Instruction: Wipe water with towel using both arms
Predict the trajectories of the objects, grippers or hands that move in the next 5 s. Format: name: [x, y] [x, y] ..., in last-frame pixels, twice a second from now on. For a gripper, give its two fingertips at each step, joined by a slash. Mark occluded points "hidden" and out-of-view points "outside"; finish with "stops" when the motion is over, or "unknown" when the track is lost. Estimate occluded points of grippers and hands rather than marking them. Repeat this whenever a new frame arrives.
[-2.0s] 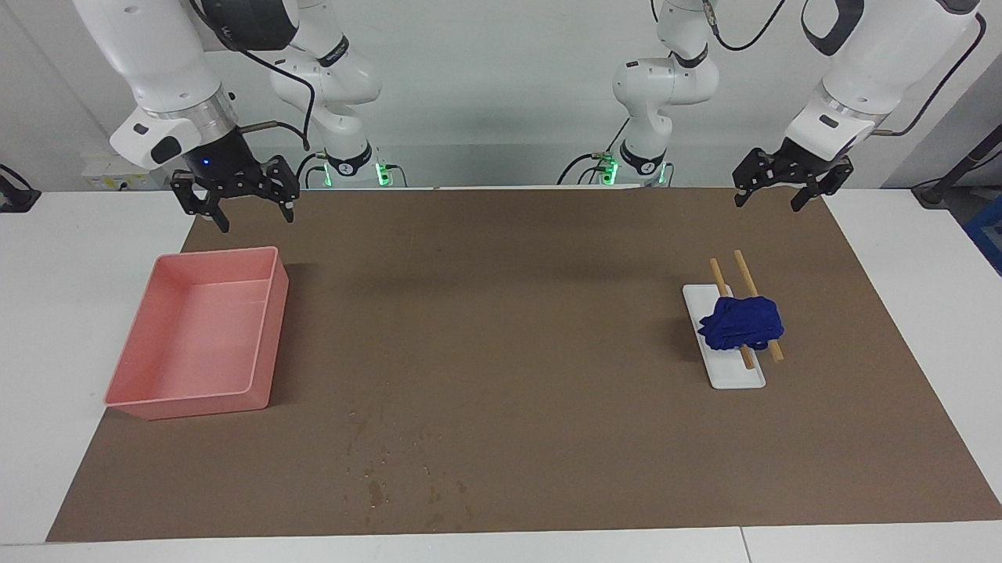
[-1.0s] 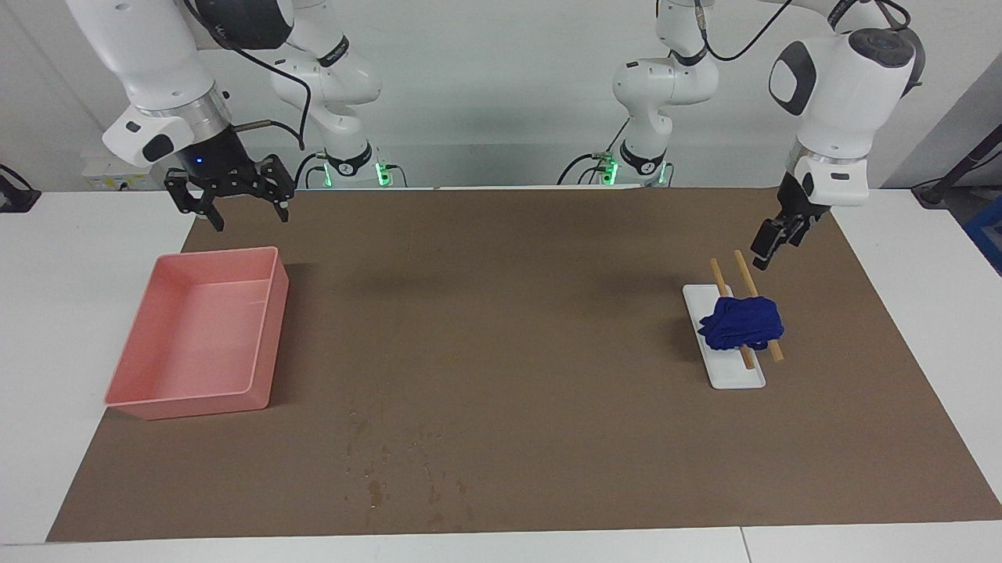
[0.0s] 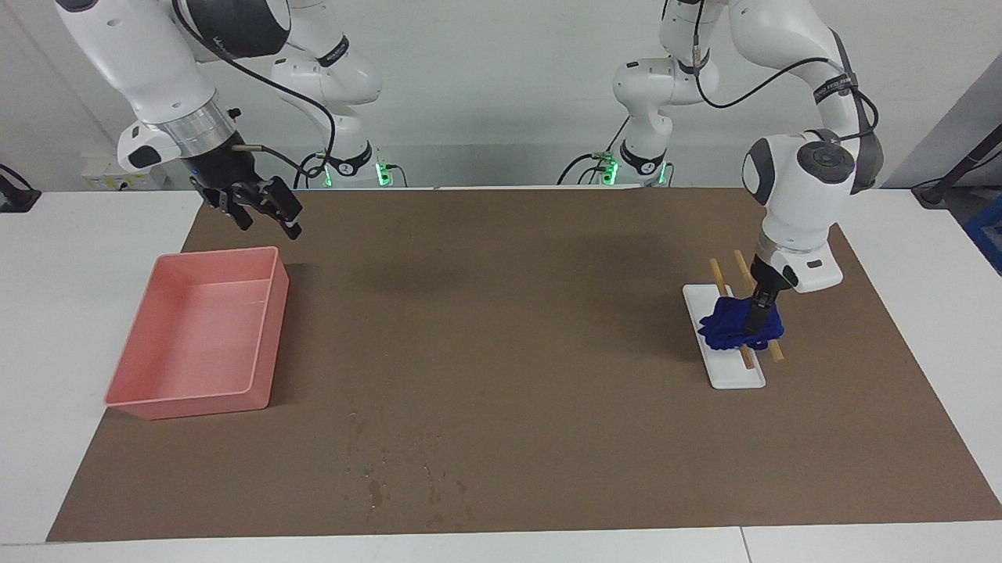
blue towel: [741, 322] [742, 322] [748, 320] [717, 298] [618, 261] [555, 251] [527, 249] [517, 246] [517, 247] [512, 247] [501, 250]
robot's left gripper: [753, 331]/[766, 298] [758, 321]/[762, 310] [766, 316]/[770, 309] [734, 296]/[736, 289] [633, 251]/[634, 245] [561, 249]/[563, 244] [536, 245]/[538, 241] [510, 232]/[512, 228] [510, 228]/[510, 223] [508, 227]/[508, 221] [531, 237]/[539, 219]
robot's right gripper: [250, 226]/[295, 235] [314, 227]/[336, 247] [387, 230]/[387, 259] [441, 233]/[443, 263] [484, 240]/[482, 270] [503, 246]/[499, 277] [507, 243]/[500, 275] [512, 241]/[505, 272] [511, 254]/[510, 268] [507, 260]/[507, 264] [502, 265]/[503, 268]

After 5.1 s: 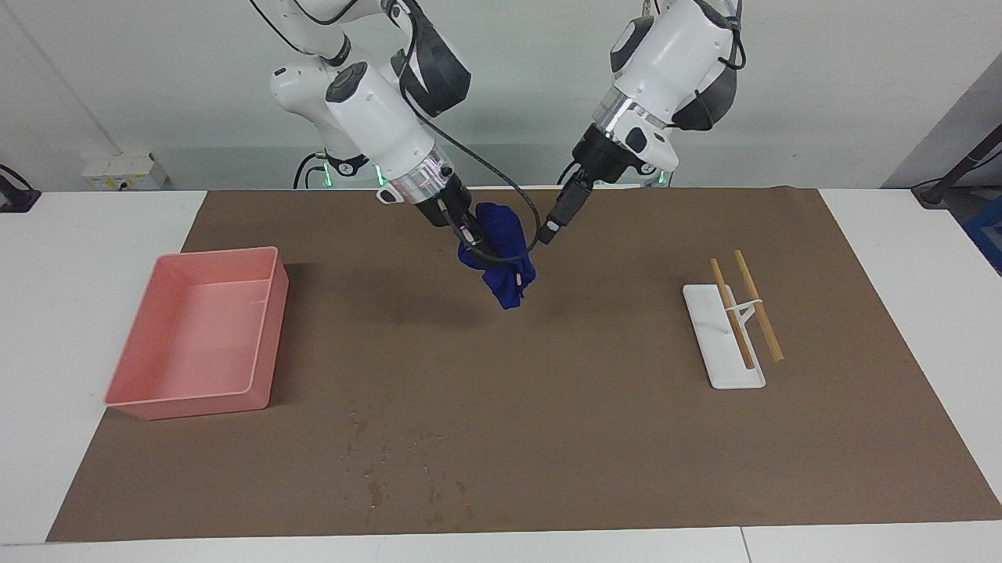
blue towel: [498, 252] [433, 247] [363, 273] [360, 306] [376, 319] [387, 322] [394, 325] [391, 322] [386, 306] [393, 290] [404, 274]
robot's left gripper: [547, 244]/[555, 226] [625, 262]/[659, 248] [691, 228]/[743, 224] [715, 221]/[768, 222] [730, 218]/[782, 218] [741, 213]/[794, 216] stops
robot's right gripper: [495, 263]/[496, 266] [433, 255]/[437, 256] [352, 275]/[357, 275] [361, 322]/[366, 322] [398, 334]/[403, 334] [404, 337]/[409, 337] [418, 342]/[419, 342] [410, 340]/[410, 340] [403, 320]/[403, 320] [411, 303]/[411, 303] [423, 286]/[423, 286]

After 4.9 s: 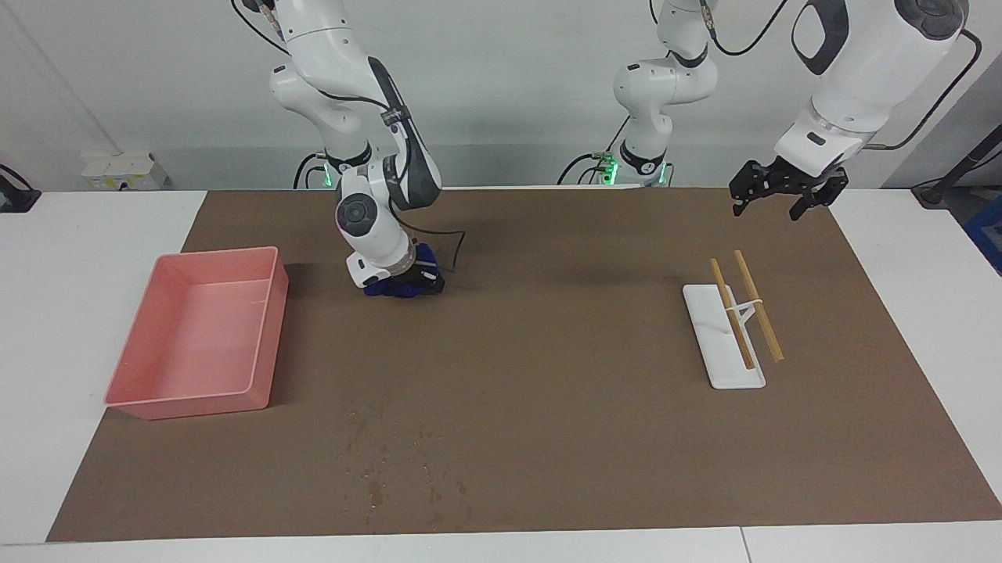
blue towel: [404, 275] [405, 268] [391, 275] [372, 291] [362, 307] [354, 321] [322, 316] [283, 300] [211, 266] [167, 266] [194, 316]
robot's right gripper: [422, 288]/[422, 288] [424, 281]/[424, 281] [414, 285]/[414, 285] [369, 323]/[369, 323] [359, 339]/[359, 339] [353, 339]/[353, 339] [332, 327]/[332, 327] [290, 304]/[290, 304] [201, 249]/[201, 249] [131, 255]/[131, 255] [174, 308]/[176, 308]

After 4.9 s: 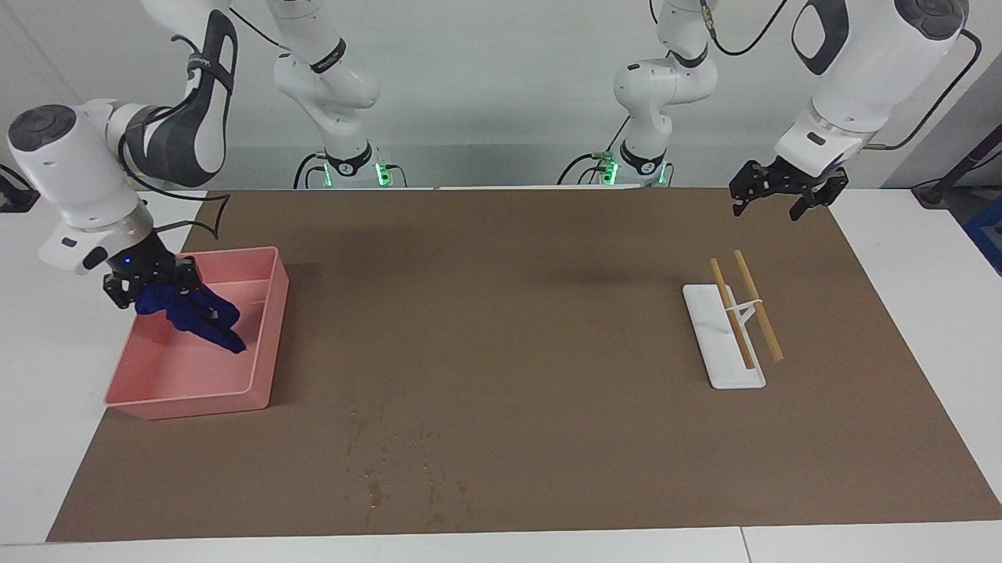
blue towel: [191, 311] [213, 346] stops
robot's right gripper: [172, 304]/[172, 304] [149, 311]/[190, 301] [135, 268]/[197, 257] [193, 254]/[252, 249] [222, 235]/[281, 234] [229, 214]/[287, 213] [231, 211]/[290, 208] [224, 186]/[285, 184] [235, 186]/[297, 183] [237, 182]/[299, 179] [239, 177]/[300, 173]

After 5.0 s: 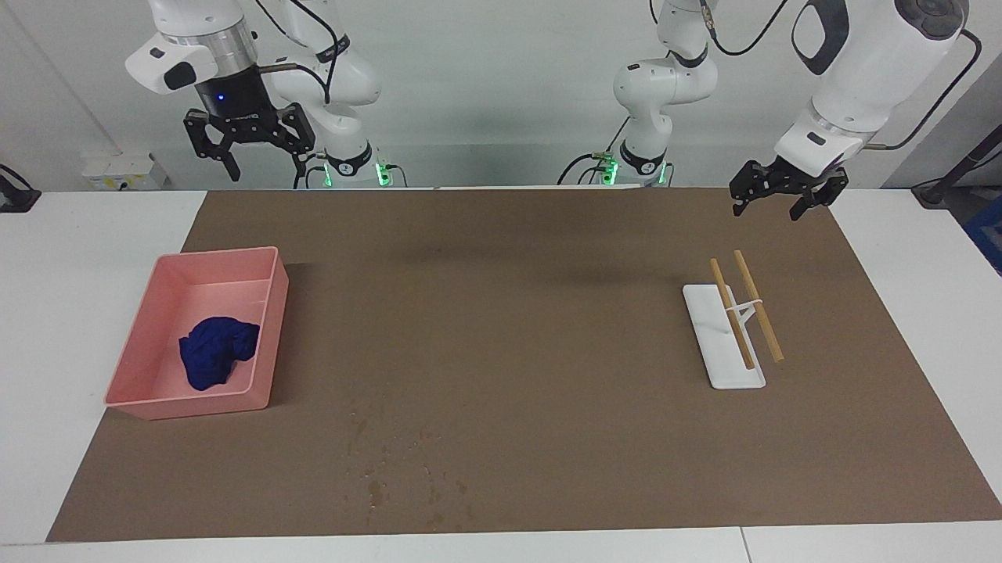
robot's right gripper: [239, 177]/[300, 173] [241, 178]/[302, 174] [227, 183]/[289, 182] [231, 200]/[291, 199] [227, 202]/[287, 201] [224, 203]/[283, 205] [211, 203]/[268, 207] stops

